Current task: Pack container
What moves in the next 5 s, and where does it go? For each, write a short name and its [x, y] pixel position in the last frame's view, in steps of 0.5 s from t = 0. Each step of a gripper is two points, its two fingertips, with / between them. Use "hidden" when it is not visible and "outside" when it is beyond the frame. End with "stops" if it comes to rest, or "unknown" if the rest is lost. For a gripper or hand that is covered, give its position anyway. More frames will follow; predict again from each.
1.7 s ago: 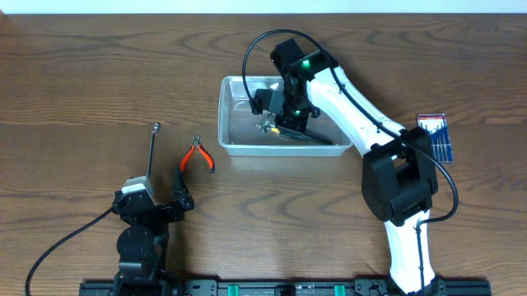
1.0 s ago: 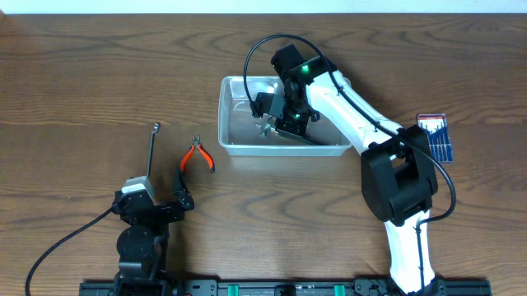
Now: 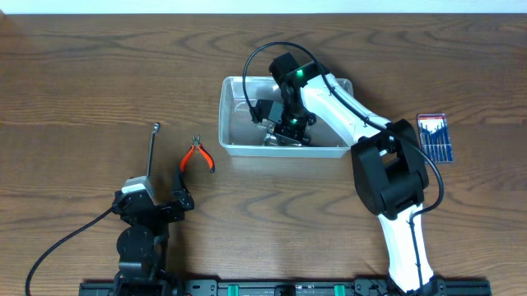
robot's right gripper: [280, 144]/[283, 138] [274, 127]/[278, 116] [293, 81]/[319, 47] [383, 39]/[431, 21] [427, 91]/[476, 81] [420, 105]/[463, 96] [431, 128]/[473, 119] [436, 122]/[477, 117] [425, 132]/[461, 129] [423, 132]/[459, 130] [422, 134]/[458, 133]

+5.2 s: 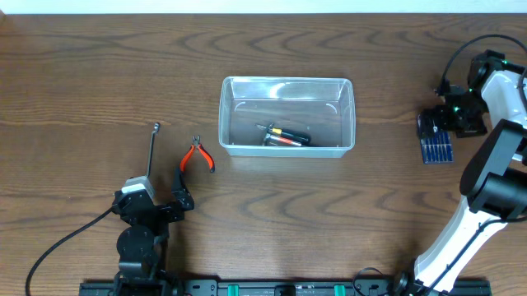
robot's right gripper: [420, 136]/[456, 136] [420, 138]/[456, 138] [415, 136]/[451, 135] [416, 136]/[452, 134] [416, 136]/[451, 134] [415, 137]/[451, 135] [414, 140]/[449, 139] [421, 139]/[444, 138] stops

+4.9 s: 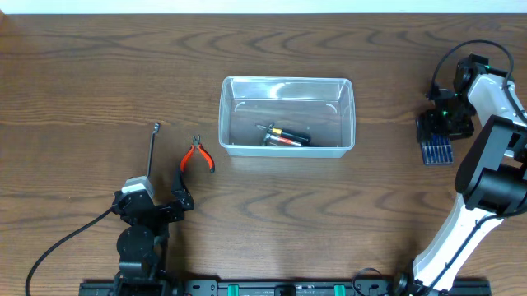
blue precision screwdriver set: [435, 141] [427, 110] [409, 87] [352, 88] [294, 89] [289, 98] [292, 109] [302, 120] [306, 126] [308, 125] [311, 125]
robot's right gripper: [420, 140]/[444, 139] [417, 112]/[442, 109] [393, 78]/[418, 70] [337, 68]/[359, 51] [283, 98]/[296, 73] [281, 107]/[291, 82] [282, 122]/[289, 99] [296, 130]/[304, 108] [298, 136]/[306, 115] [306, 134]/[315, 115] [305, 134]/[314, 115]

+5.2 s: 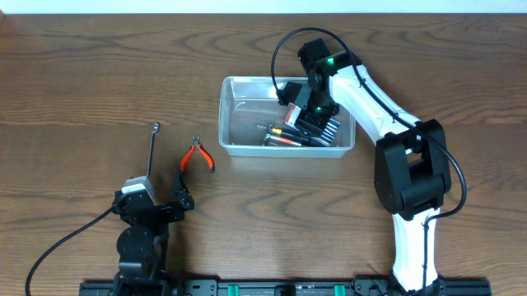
robot's right gripper: [304, 134]/[314, 115] [304, 134]/[314, 114] [302, 131]/[312, 111] [302, 131]/[312, 111] [301, 133]/[313, 110] [301, 133]/[314, 109] [290, 96]/[311, 65] [382, 34]/[431, 23] [458, 46]/[507, 58] [439, 73]/[482, 86] [440, 73]/[483, 87]

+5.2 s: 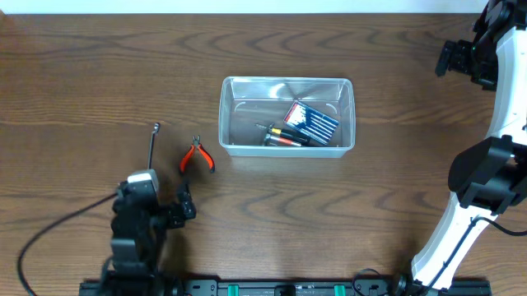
robot's left gripper: [141, 184]/[183, 178] [139, 144]/[184, 140] [106, 155]/[148, 140] [110, 143]/[152, 137] [118, 143]/[157, 141] [118, 138]/[156, 136] [119, 137]/[157, 135] [125, 144]/[162, 143] [124, 139]/[161, 138] [129, 146]/[165, 145] [133, 143]/[165, 142]

